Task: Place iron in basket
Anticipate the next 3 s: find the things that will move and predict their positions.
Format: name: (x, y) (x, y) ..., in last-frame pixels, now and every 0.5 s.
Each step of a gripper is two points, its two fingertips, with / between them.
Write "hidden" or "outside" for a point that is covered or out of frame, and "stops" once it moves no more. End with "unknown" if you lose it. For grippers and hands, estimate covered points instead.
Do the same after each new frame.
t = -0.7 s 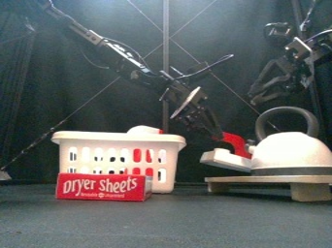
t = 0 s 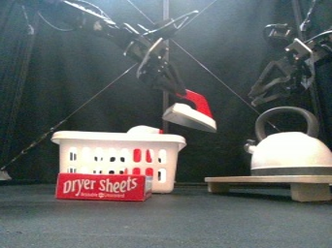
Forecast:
red and white toy iron: (191, 111) (149, 80) (111, 109) (107, 129) (106, 148) (105, 157) (104, 165)
left gripper: (181, 96)/(185, 93) (135, 62)/(141, 60) (100, 93)/(105, 91) (98, 114)/(103, 112) (99, 133)/(105, 130) (98, 141)/(104, 139) (96, 150)/(103, 148)

